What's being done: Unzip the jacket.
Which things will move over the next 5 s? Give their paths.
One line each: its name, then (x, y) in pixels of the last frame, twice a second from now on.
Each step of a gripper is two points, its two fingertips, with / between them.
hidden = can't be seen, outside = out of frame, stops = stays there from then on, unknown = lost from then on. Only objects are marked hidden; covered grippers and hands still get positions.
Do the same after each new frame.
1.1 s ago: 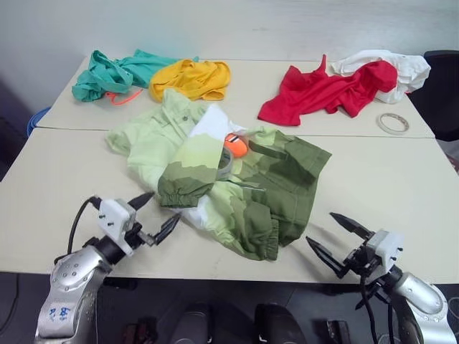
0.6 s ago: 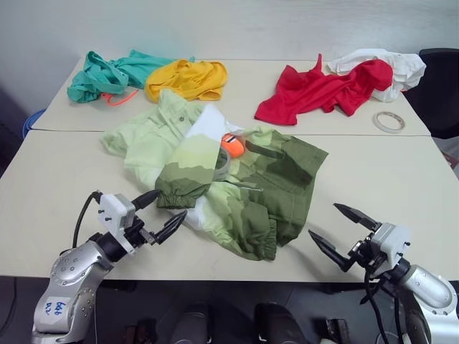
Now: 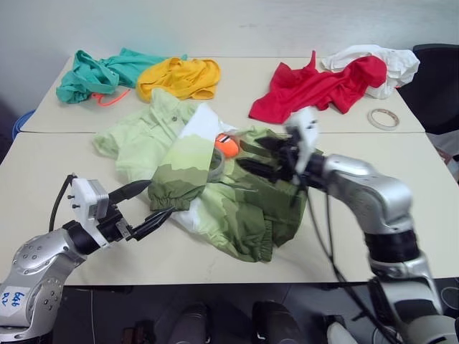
green and white jacket: (210, 174) (209, 174) (207, 174) (206, 174) (207, 174) (205, 174) (210, 174) (215, 180) (219, 193) (235, 217) (242, 224)
wide clear tape roll: (208, 163) (207, 164) (210, 166) (248, 154) (328, 145) (378, 162) (380, 161) (382, 162) (379, 161) (386, 163) (386, 161)
orange carrot plush zipper pull: (223, 144) (222, 144) (220, 143) (220, 143) (221, 144) (219, 144) (224, 144) (230, 146) (233, 151) (248, 170) (245, 171)
left gripper: (152, 181)/(175, 208) (139, 189)/(166, 213) (135, 188)/(164, 212) (141, 186)/(169, 210) (148, 183)/(174, 208) (132, 179)/(158, 205) (112, 169)/(133, 196) (135, 175)/(144, 198) (153, 224)/(153, 229) (181, 273)/(182, 277) (153, 244)/(157, 277)
right gripper: (254, 140)/(236, 161) (232, 145)/(219, 160) (224, 153)/(214, 164) (259, 145)/(257, 149) (341, 139)/(340, 143) (374, 146)/(366, 162) (316, 153)/(307, 190) (272, 212)/(275, 240) (296, 231)/(296, 235) (356, 231)/(353, 239) (341, 171)/(342, 199)

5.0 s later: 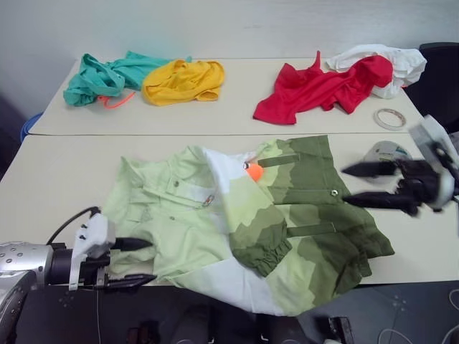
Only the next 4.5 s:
green and white jacket: (242, 224) (241, 224) (236, 221) (234, 216) (232, 216) (230, 216) (232, 214) (235, 214) stops
wide clear tape roll: (386, 161) (386, 162) (382, 160) (378, 157) (376, 156) (374, 156) (376, 156) stops
orange carrot plush zipper pull: (245, 171) (246, 171) (240, 171) (238, 175) (235, 175) (236, 176) (268, 179) (359, 184) (414, 186) (410, 198)
left gripper: (153, 244)/(157, 277) (160, 197)/(174, 229) (156, 189)/(175, 217) (160, 188)/(180, 214) (167, 184)/(185, 211) (172, 184)/(185, 212) (169, 187)/(180, 213) (167, 189)/(180, 214) (163, 192)/(178, 218) (150, 197)/(162, 230)
right gripper: (341, 171)/(342, 199) (263, 188)/(257, 202) (242, 160)/(242, 163) (263, 101)/(259, 108) (264, 115)/(247, 132) (232, 163)/(228, 187) (269, 171)/(267, 177) (361, 174)/(359, 179) (408, 170)/(405, 179) (360, 151)/(351, 187)

